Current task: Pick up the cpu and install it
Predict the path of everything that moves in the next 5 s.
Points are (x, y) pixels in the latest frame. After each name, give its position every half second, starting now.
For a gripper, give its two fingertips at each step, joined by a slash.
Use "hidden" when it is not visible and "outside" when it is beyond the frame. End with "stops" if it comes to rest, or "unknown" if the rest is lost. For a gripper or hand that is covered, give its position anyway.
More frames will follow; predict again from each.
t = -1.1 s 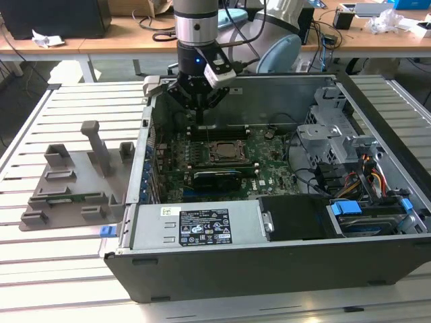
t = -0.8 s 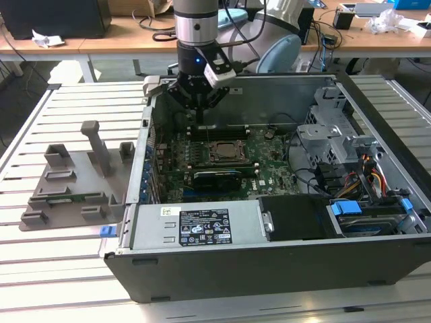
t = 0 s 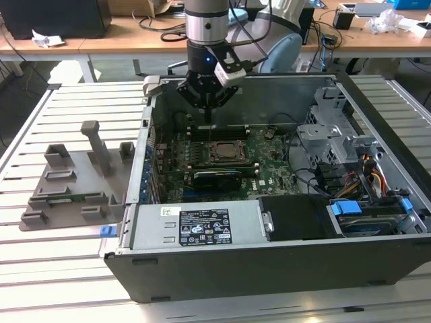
metal CPU socket lever: (210, 134) (213, 134) (216, 135) (220, 135) stops

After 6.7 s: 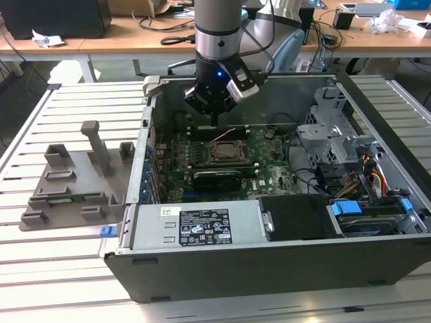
gripper: (217, 125)/(217, 125) (217, 128)/(217, 128) (218, 131)/(217, 131) (218, 131)/(218, 131) (219, 131)/(219, 131) (219, 132)/(219, 132) (219, 133)/(219, 133) (219, 135)/(219, 135) stops

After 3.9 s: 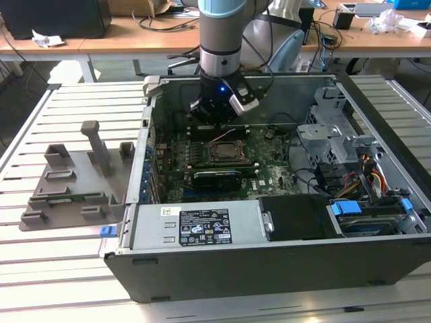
gripper: (220, 135)/(219, 135) (220, 136)/(220, 136) (222, 137)/(222, 137) (223, 138)/(223, 138) (224, 138)/(224, 138) (225, 138)/(225, 138) (225, 137)/(225, 137) (226, 132)/(226, 132) stops

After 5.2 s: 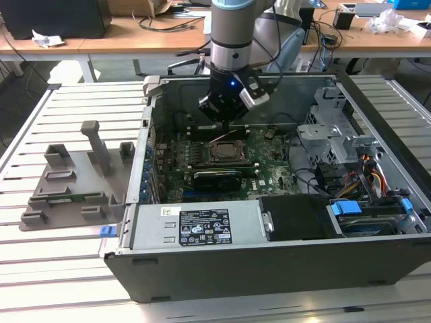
gripper: (227, 133)/(227, 133) (232, 133)/(232, 133) (234, 135)/(234, 135) (236, 137)/(236, 137) (236, 138)/(236, 138) (237, 139)/(237, 139) stops

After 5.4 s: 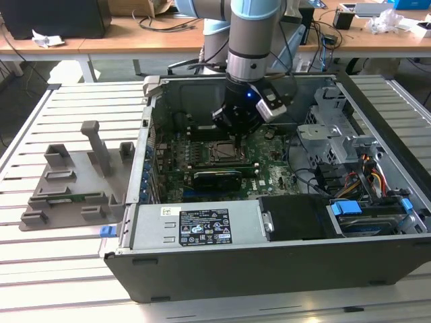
gripper: (239, 147)/(239, 147) (240, 147)/(240, 147) (241, 136)/(241, 136) (242, 131)/(242, 131) (242, 131)/(242, 131) (242, 131)/(242, 131) (242, 131)/(241, 131) (240, 135)/(240, 135) (240, 141)/(240, 141) (239, 142)/(239, 142) (238, 145)/(238, 145)

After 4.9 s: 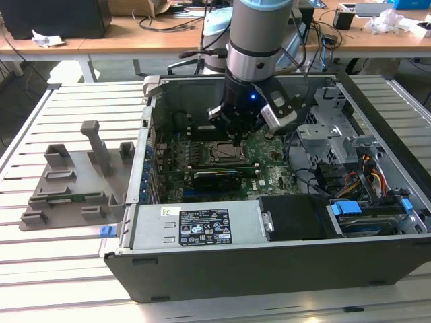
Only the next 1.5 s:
gripper: (239, 144)/(238, 144) (237, 148)/(237, 148) (233, 151)/(233, 151) (227, 154)/(227, 154)

